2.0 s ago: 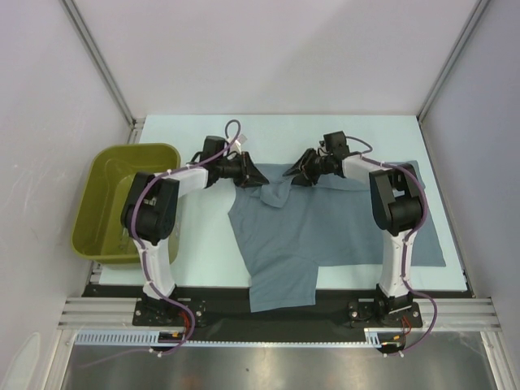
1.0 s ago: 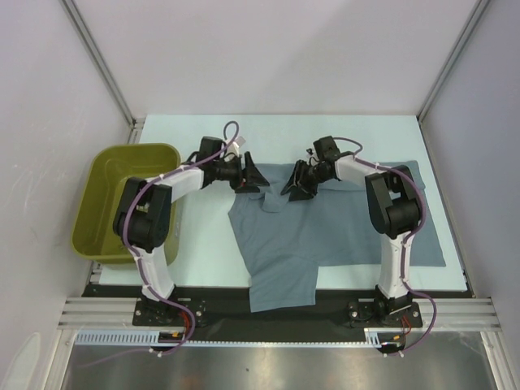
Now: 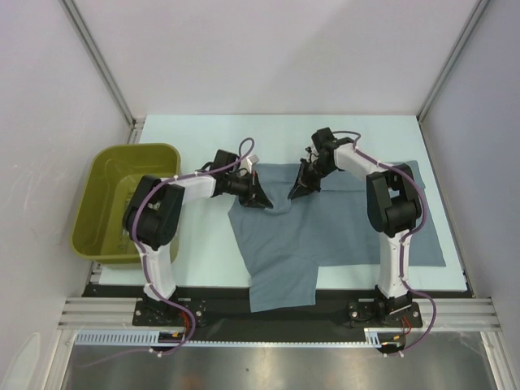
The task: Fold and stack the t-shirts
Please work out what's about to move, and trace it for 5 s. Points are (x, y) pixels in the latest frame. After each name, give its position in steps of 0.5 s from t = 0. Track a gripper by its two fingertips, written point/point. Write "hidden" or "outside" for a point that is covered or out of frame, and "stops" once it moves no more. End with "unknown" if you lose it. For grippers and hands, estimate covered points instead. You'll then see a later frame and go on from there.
robot's left gripper: (272, 207)/(272, 207) (263, 180)/(263, 180) (267, 169)/(267, 169) (267, 172)/(267, 172) (267, 173)/(267, 173) (266, 176)/(266, 176) (265, 181)/(265, 181) (264, 185)/(264, 185) (259, 198)/(259, 198) (257, 205)/(257, 204) (255, 217)/(255, 217)
robot's right gripper: (290, 199)/(290, 199) (283, 182)/(289, 189) (283, 196)/(284, 198) (283, 196)/(287, 200) (282, 201)/(286, 205) (283, 201)/(284, 202) (281, 203)/(286, 206) (286, 201)/(286, 201) (291, 207)/(291, 207) (299, 209)/(299, 209) (300, 217)/(300, 217)

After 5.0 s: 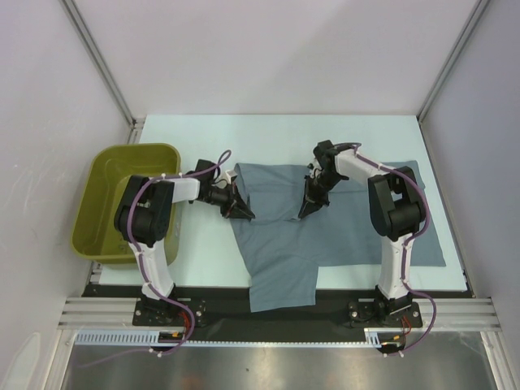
robot's left gripper: (255, 217)/(255, 217) (256, 209)/(256, 209) (251, 216)/(253, 214) (243, 191)/(251, 187) (251, 172)/(254, 170) (249, 169)/(256, 164) (242, 152)/(259, 151) (253, 199)/(263, 199) (254, 193)/(265, 192) (246, 223)/(256, 223) (255, 226)/(263, 225)
robot's right gripper: (300, 217)/(300, 217) (296, 209)/(296, 209) (307, 214)/(308, 215) (310, 196)/(315, 198) (309, 174)/(315, 177) (310, 165)/(317, 168) (309, 176)/(324, 180) (298, 213)/(305, 215) (271, 225)/(282, 234) (301, 210)/(311, 215) (309, 211)/(316, 215)

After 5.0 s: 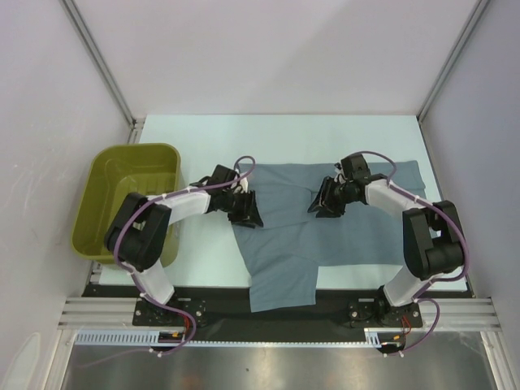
blue-grey t-shirt: (327, 224) (327, 224) (327, 224) (327, 224) (327, 224) (327, 224) (327, 224) (327, 224) (327, 224) (319, 218) (301, 205)
robot's left gripper: (255, 226)/(263, 225) (256, 225)/(262, 224) (263, 226)/(265, 226) (260, 223)/(261, 223) (265, 230)/(266, 229) (247, 219)/(262, 213) (236, 158)/(250, 157) (233, 161)/(249, 161) (239, 166)/(247, 165) (236, 156)/(236, 156) (221, 136)/(232, 134)
robot's right gripper: (309, 211)/(316, 215) (307, 216)/(313, 219) (307, 216)/(311, 218) (311, 213)/(311, 213) (311, 217)/(311, 217) (318, 209)/(327, 214) (361, 165)/(372, 175) (395, 153)/(406, 164) (391, 154)/(401, 164) (391, 155)/(401, 166) (387, 165)/(397, 176)

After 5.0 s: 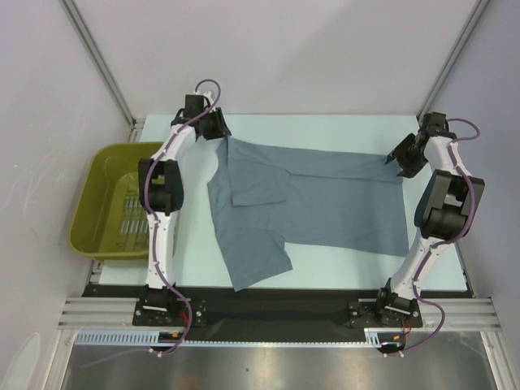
blue-grey t-shirt: (301, 205) (301, 205) (301, 205) (301, 205) (301, 205) (301, 205) (302, 204) (302, 203) (302, 202) (306, 195) (308, 183)
robot's left gripper: (223, 136)/(231, 134) (232, 143)/(249, 141) (228, 218)/(243, 217) (213, 263)/(230, 258) (225, 258)/(233, 255) (228, 256)/(228, 256) (231, 248)/(231, 248) (235, 242)/(235, 242) (234, 234)/(234, 234) (241, 202)/(241, 202) (232, 169)/(232, 169)
robot's right gripper: (387, 164)/(398, 174) (368, 192)/(381, 202) (355, 218)/(368, 226) (350, 219)/(362, 227) (353, 216)/(365, 224) (376, 242)/(382, 250) (400, 246)/(407, 258) (404, 249)/(408, 256) (405, 253)/(405, 253) (406, 229)/(406, 229) (408, 207)/(408, 207)

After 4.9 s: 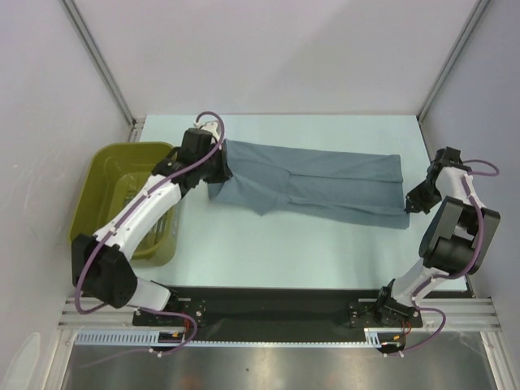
robot's left gripper: (231, 174)/(231, 174) (233, 161)/(233, 161) (236, 158)/(236, 158) (239, 154)/(239, 154) (240, 151)/(240, 151) (236, 152)/(241, 151) (229, 152)/(240, 149) (248, 179)/(255, 178) (250, 186)/(256, 184) (243, 187)/(256, 185) (242, 193)/(259, 189)
robot's right gripper: (408, 211)/(408, 211) (404, 191)/(404, 191) (402, 188)/(402, 188) (402, 188)/(402, 188) (402, 186)/(402, 186) (400, 179)/(405, 184) (386, 164)/(397, 170) (301, 182)/(311, 186) (295, 169)/(305, 173) (344, 157)/(355, 162) (366, 179)/(377, 182)

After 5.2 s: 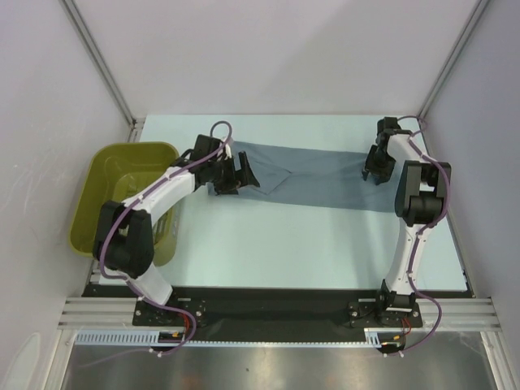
blue-grey t-shirt: (307, 176) (307, 176) (307, 176) (307, 176) (307, 176) (309, 179) (315, 188) (315, 193) stops
robot's left gripper: (238, 192)/(259, 186) (231, 198)/(249, 187) (215, 201)/(234, 189) (214, 197)/(232, 185) (218, 196)/(236, 183) (218, 196)/(236, 184) (217, 192)/(237, 184) (217, 193)/(238, 185) (215, 191)/(235, 182) (216, 187)/(234, 178) (221, 189)/(240, 179)
robot's right gripper: (367, 179)/(377, 183) (375, 169)/(392, 179) (389, 205)/(398, 221) (396, 206)/(403, 220) (397, 204)/(403, 216) (403, 211)/(403, 211) (391, 239)/(391, 239) (384, 252)/(384, 252) (379, 247)/(394, 264) (372, 202)/(390, 216) (327, 151)/(341, 153)

